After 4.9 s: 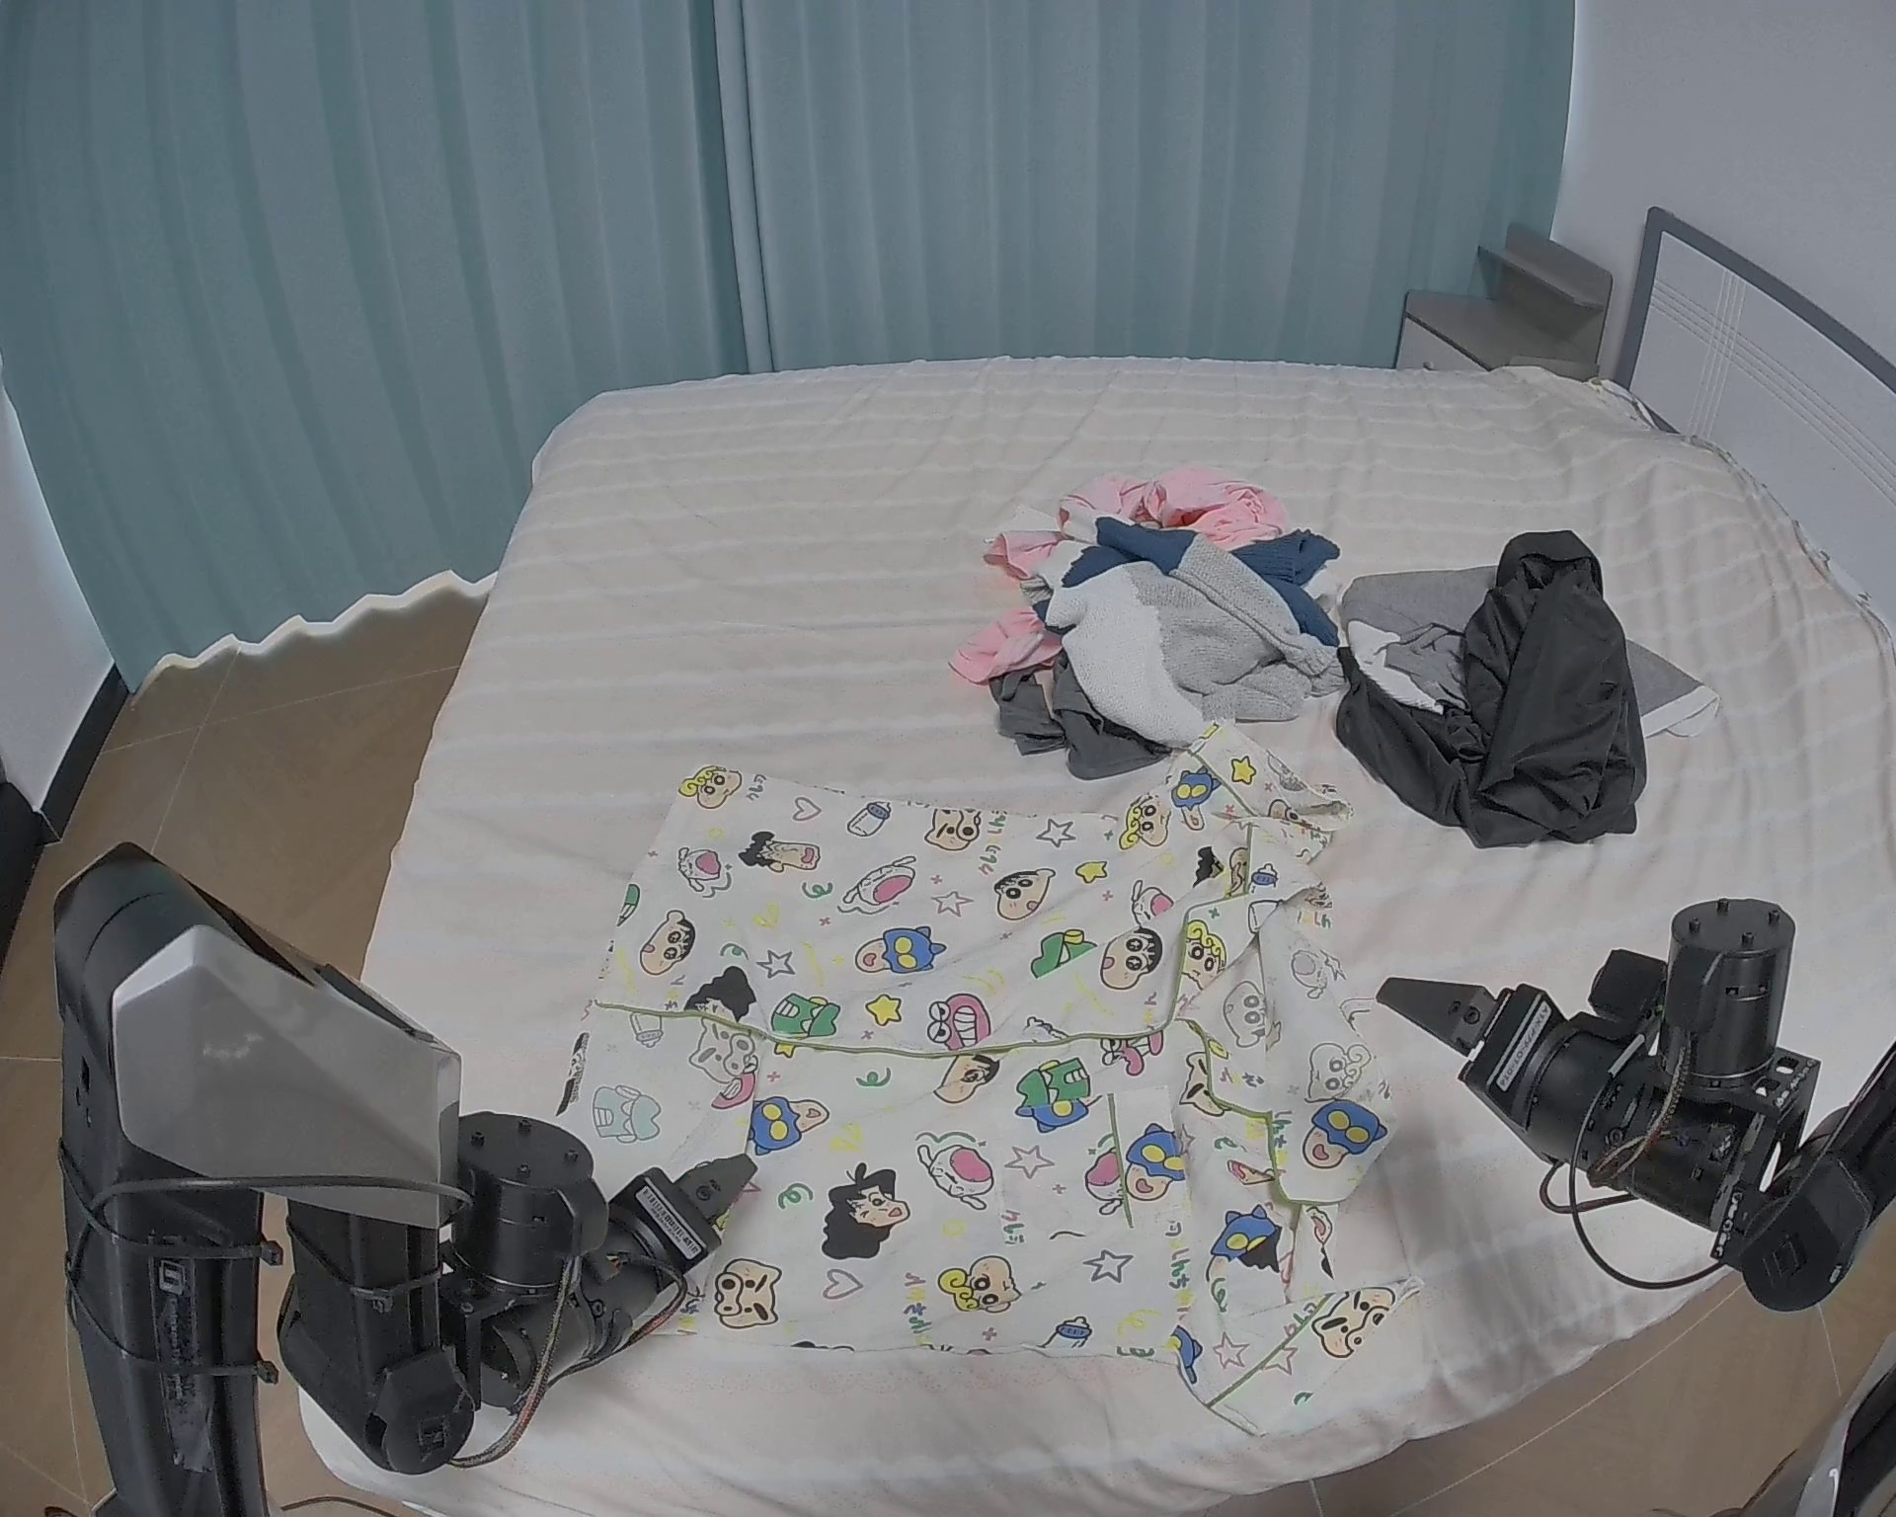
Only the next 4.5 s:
robot's left gripper: [659, 1233]/[741, 1161] [680, 1192]/[684, 1188] [599, 1037]/[602, 1033] [536, 960]/[539, 956] [528, 975]/[535, 964] [481, 1016]/[541, 922] [553, 1114]/[595, 1016] stops
robot's right gripper: [1389, 975]/[1466, 1054] [1390, 977]/[1467, 1057] [1393, 974]/[1469, 1054] [1396, 981]/[1472, 1060] [1398, 990]/[1475, 1068] [1403, 1112]/[1486, 1175] [1341, 1235]/[1423, 1302] [1312, 1248]/[1393, 1318] [1340, 1297]/[1347, 1303] [1355, 1322]/[1360, 1325]

